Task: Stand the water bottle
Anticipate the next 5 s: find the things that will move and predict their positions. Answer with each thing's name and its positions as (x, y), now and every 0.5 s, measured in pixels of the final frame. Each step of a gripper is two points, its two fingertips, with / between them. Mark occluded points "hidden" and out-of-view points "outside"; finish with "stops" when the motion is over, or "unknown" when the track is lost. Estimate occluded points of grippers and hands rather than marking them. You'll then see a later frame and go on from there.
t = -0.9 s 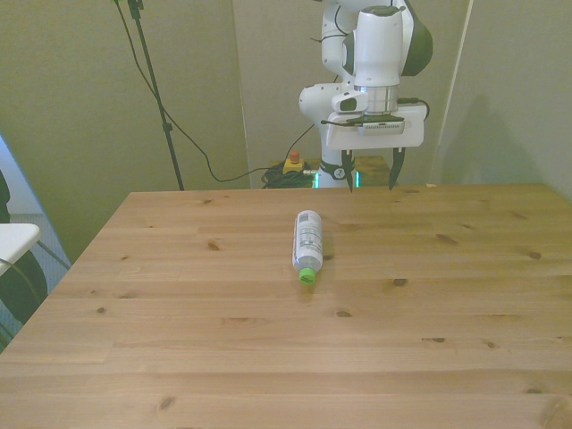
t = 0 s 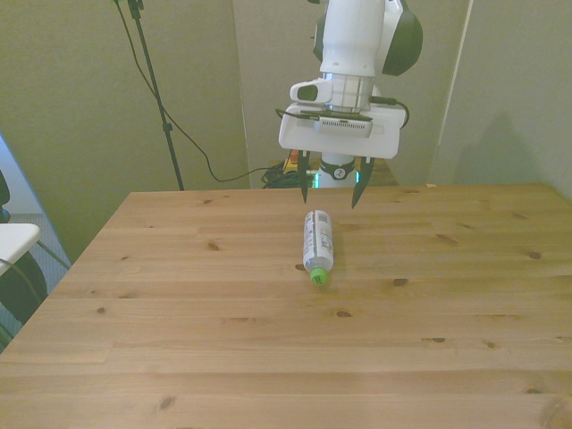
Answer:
coconut water bottle with green cap: (318, 244) (318, 244) (316, 244) (317, 245) (318, 246) (319, 247) (326, 233) (351, 234) (377, 256) (402, 282) (420, 306)
robot gripper: (305, 204)/(352, 208) (289, 260)/(335, 267) (290, 277)/(336, 285) (294, 281)/(332, 287) (299, 284)/(328, 289) (304, 288)/(324, 291) (317, 241)/(340, 248) (347, 215)/(374, 224) (374, 229)/(404, 237) (399, 250)/(433, 258) (418, 270)/(454, 278)

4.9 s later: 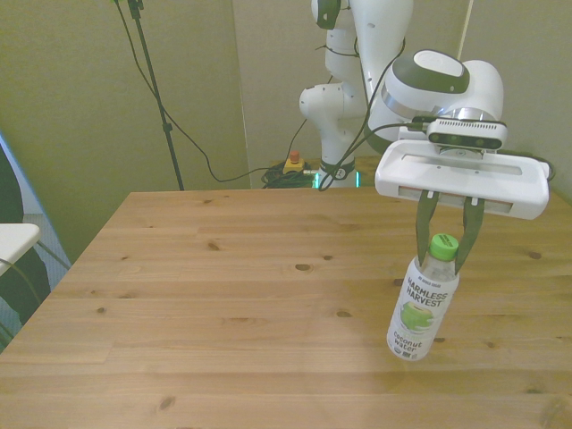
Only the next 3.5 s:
coconut water bottle with green cap: (422, 303) (415, 316) (408, 330) (400, 330) (391, 328) stops
robot gripper: (420, 267)/(456, 274) (412, 283)/(446, 291) (403, 299)/(437, 308) (391, 288)/(442, 300) (377, 270)/(450, 285) (370, 241)/(433, 252) (364, 211)/(416, 219) (358, 188)/(402, 192)

